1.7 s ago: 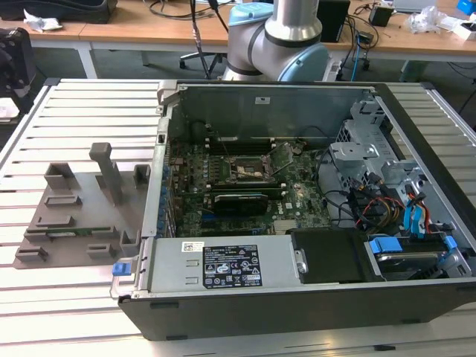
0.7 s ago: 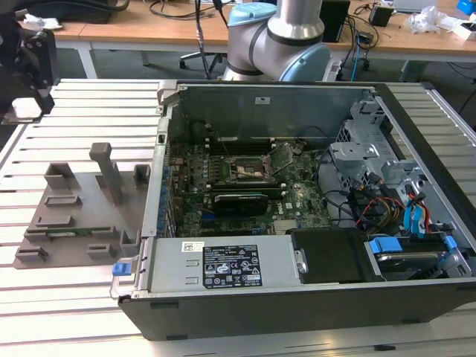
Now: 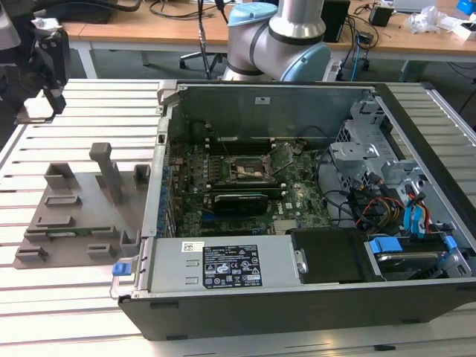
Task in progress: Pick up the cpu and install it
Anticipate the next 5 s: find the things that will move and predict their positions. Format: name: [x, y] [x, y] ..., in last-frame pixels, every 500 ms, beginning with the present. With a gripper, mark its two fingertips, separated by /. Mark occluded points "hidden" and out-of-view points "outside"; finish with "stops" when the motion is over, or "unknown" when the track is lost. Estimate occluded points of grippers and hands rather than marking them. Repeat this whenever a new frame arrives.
silver square CPU: [37, 110] [47, 110] [56, 110] [64, 110] [72, 110] [80, 110] [88, 110] [123, 110] [133, 110] [142, 110] [150, 110]
gripper: [60, 112]/[25, 114] [69, 112]/[34, 114] [76, 112]/[42, 114] [85, 112]/[51, 114] [95, 112]/[60, 114] [102, 112]/[68, 114] [110, 112]/[76, 114] [142, 112]/[109, 114] [153, 112]/[120, 114] [159, 112]/[126, 114] [171, 112]/[138, 113]

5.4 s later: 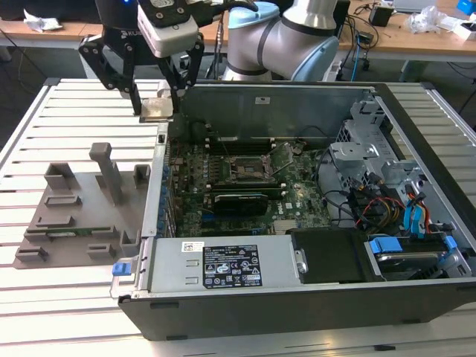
silver square CPU: [157, 109] [166, 109] [175, 109] [183, 109] [190, 109] [198, 109] [205, 109] [210, 108] [217, 108] [222, 109] [228, 110]
gripper: [176, 112]/[143, 113] [183, 112]/[151, 113] [192, 111]/[160, 113] [202, 111]/[170, 113] [208, 111]/[177, 112] [215, 111]/[184, 112] [222, 111]/[190, 112] [227, 110]/[197, 111] [233, 110]/[203, 111] [238, 111]/[208, 112] [242, 112]/[213, 114]

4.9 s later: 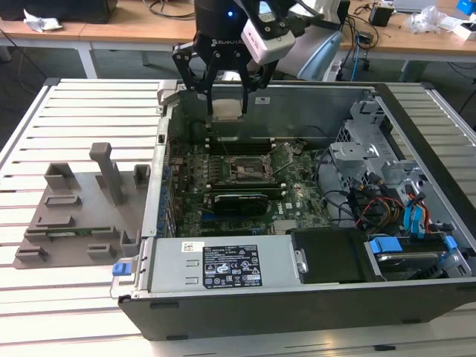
silver square CPU: [227, 110] [232, 111] [237, 112] [241, 113] [246, 113] [250, 114] [255, 115] [259, 116] [263, 117] [267, 118] [271, 120]
gripper: [241, 112]/[212, 113] [246, 113]/[217, 114] [250, 114]/[221, 116] [255, 115]/[227, 116] [259, 115]/[231, 116] [263, 115]/[236, 116] [267, 116]/[240, 118] [273, 118]/[246, 119] [278, 118]/[252, 120] [282, 119]/[256, 120] [284, 120]/[258, 122]

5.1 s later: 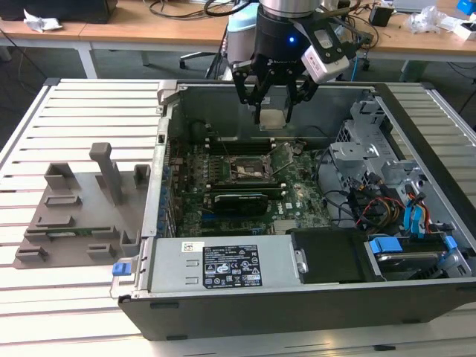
silver square CPU: [272, 120] [272, 122] [271, 124] [270, 126] [270, 127] [270, 127] [270, 128] [270, 130] [268, 131] [265, 131] [261, 132]
gripper: [284, 121]/[258, 122] [283, 124]/[257, 125] [282, 126]/[256, 127] [282, 127]/[256, 128] [282, 128]/[256, 129] [281, 129]/[256, 130] [281, 130]/[256, 131] [281, 131]/[256, 132] [281, 132]/[255, 133] [278, 130]/[254, 131] [272, 133]/[248, 134]

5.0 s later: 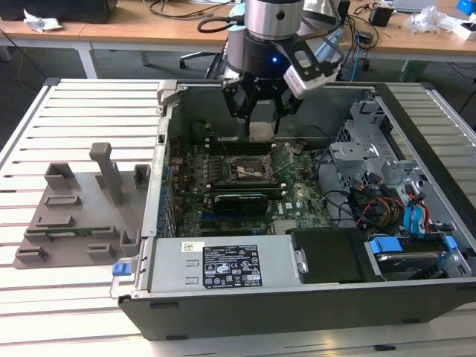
silver square CPU: [261, 132] [259, 133] [258, 135] [257, 137] [257, 138] [257, 139] [257, 141] stops
gripper: [272, 133]/[248, 134] [269, 135]/[245, 136] [269, 136]/[244, 137] [268, 138]/[244, 139] [268, 139]/[244, 140] [268, 140]/[244, 142] stops

